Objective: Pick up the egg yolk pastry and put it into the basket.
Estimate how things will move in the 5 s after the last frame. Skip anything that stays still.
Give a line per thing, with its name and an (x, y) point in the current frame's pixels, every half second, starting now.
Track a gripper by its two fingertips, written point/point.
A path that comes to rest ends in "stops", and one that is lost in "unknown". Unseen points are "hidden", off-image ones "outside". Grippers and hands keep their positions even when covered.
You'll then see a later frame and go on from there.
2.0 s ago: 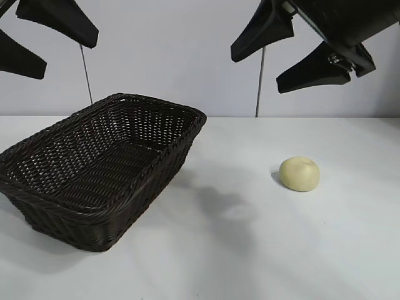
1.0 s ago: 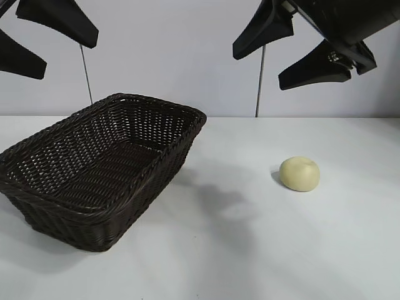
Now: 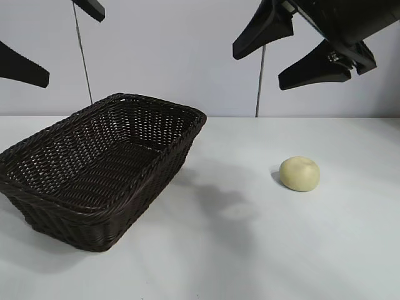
dark wicker basket: (101, 169) (101, 169) (101, 169) (101, 169) (101, 169) (103, 168) (121, 166) (138, 161) (151, 144) (165, 130) (170, 154)
robot's left gripper: (60, 75)/(95, 35) outside/(47, 102) outside/(26, 108) (6, 183)/(55, 151) (16, 224)/(61, 190) (41, 226)/(61, 210) (50, 220)/(57, 214) (60, 198)/(67, 193) (62, 156)/(69, 153) (72, 128)/(78, 126) (89, 144)/(94, 143)

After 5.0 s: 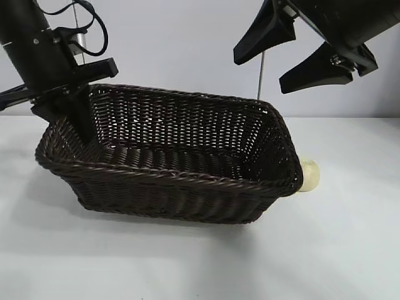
dark wicker basket: (170, 154) (169, 172) (166, 178) stops
robot's left gripper: (89, 144)/(94, 143) (89, 164)/(95, 163) (81, 168)/(105, 163) (60, 133)/(92, 129) (9, 111)/(43, 113) outside outside outside stops

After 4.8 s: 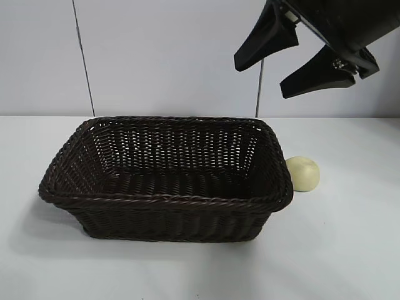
yellow egg yolk pastry: (299, 174) (299, 174) (299, 174) (299, 174) (299, 174) (299, 174) (299, 174) (299, 174) (300, 172) (305, 148) (310, 115)
robot's right gripper: (243, 73)/(273, 91) (243, 73)/(273, 92) (291, 80)/(326, 90) (369, 78)/outside (347, 112)/(380, 124) (318, 149)/(346, 163) (299, 157)/(324, 172) (283, 161)/(309, 174) (304, 174)/(310, 176) (308, 153)/(309, 153) (315, 108)/(316, 109)

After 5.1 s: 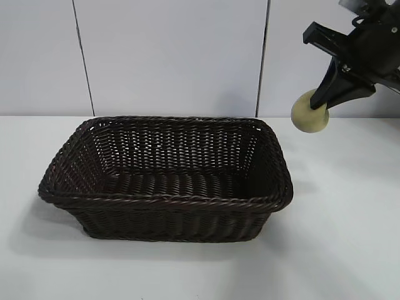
yellow egg yolk pastry: (310, 111) (226, 111) (178, 126) (183, 169) (189, 179) stops
robot's right gripper: (311, 108)/(312, 109) (230, 108)/(232, 109) (179, 124)/(180, 125) (182, 167)/(184, 168) (165, 170)/(197, 181) (146, 122)/(180, 134) (224, 108)/(258, 112) (327, 101)/(364, 104) (374, 120)/outside outside outside

